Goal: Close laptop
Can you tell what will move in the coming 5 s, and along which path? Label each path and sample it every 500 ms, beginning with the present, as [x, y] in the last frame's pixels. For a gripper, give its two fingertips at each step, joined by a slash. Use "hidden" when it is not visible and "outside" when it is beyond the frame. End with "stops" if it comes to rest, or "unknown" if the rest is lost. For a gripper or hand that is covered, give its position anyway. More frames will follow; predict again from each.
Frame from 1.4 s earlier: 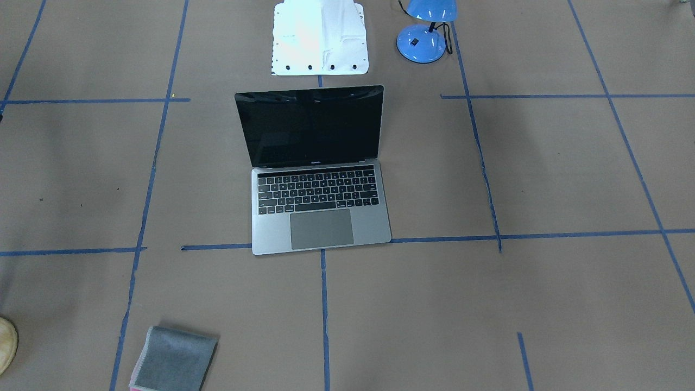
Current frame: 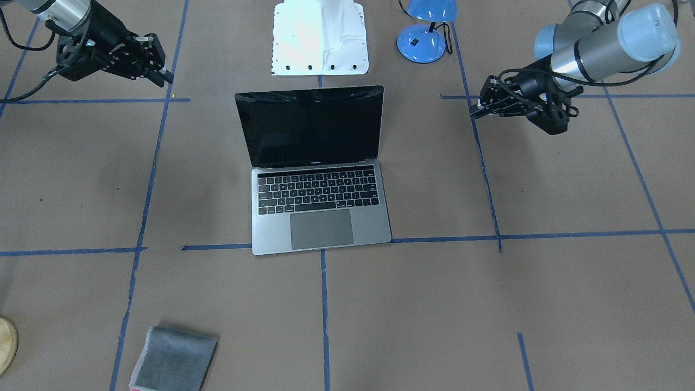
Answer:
grey laptop: [315, 169] [315, 169] [315, 169] [315, 169] [315, 170] [315, 173] [316, 177] [317, 187] [318, 195] [320, 203] [320, 206]
robot's left gripper: [472, 115]/[468, 112] [413, 87]/[413, 87] [383, 67]/[383, 67] [370, 67]/[370, 66] [368, 73]/[368, 73] [368, 83]/[368, 82] [371, 98]/[371, 98] [380, 120]/[379, 120] [383, 146]/[383, 145] [387, 180]/[386, 179] [386, 212]/[385, 212]
robot's right gripper: [175, 81]/[165, 85] [197, 70]/[197, 70] [223, 65]/[223, 66] [247, 72]/[246, 72] [250, 90]/[249, 90] [239, 108]/[239, 108] [241, 122]/[240, 122] [246, 133]/[245, 133] [245, 152]/[245, 152] [252, 197]/[252, 197] [256, 230]/[256, 230]

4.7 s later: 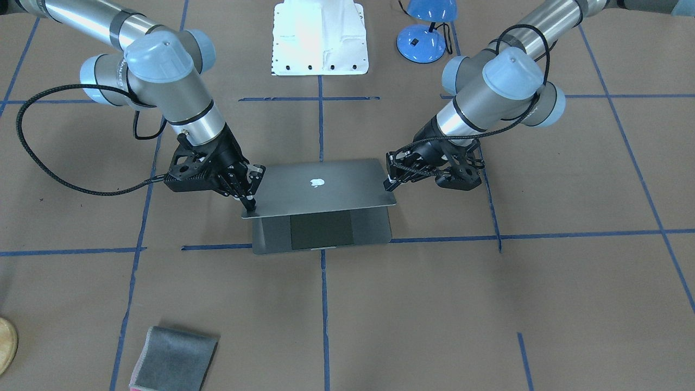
robot's left gripper: [386, 189]/[385, 189] [387, 219]/[387, 219] [393, 225]/[392, 225] [458, 232]/[436, 234] [606, 243]/[566, 239] outside outside outside stops
robot's right gripper: [253, 208]/[253, 208] [256, 237]/[256, 237] [250, 246]/[247, 246] [206, 251]/[178, 249] [69, 244]/[18, 249] outside outside stops

